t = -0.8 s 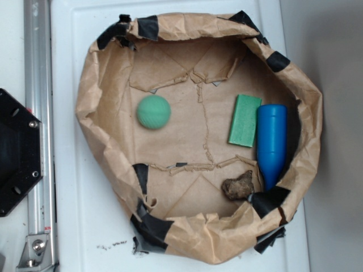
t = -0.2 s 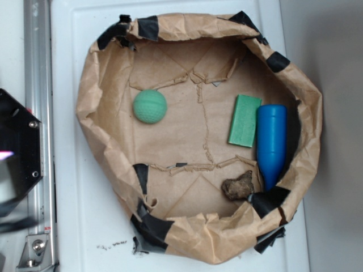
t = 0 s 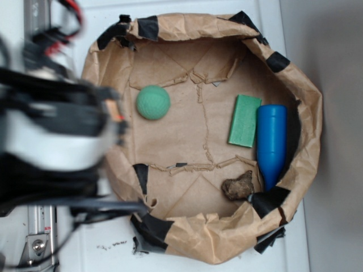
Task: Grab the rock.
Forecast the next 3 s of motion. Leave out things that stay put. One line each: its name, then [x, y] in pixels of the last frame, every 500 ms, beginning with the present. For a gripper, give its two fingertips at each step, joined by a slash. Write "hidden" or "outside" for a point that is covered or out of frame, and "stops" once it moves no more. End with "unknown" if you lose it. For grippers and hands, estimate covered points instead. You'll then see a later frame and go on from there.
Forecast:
robot's right gripper: [61, 86]/[86, 163] [170, 93]/[191, 152] [208, 134]/[230, 184] [228, 158]/[249, 207] [248, 168]/[263, 210] [235, 158]/[245, 194] [205, 89]/[217, 135]

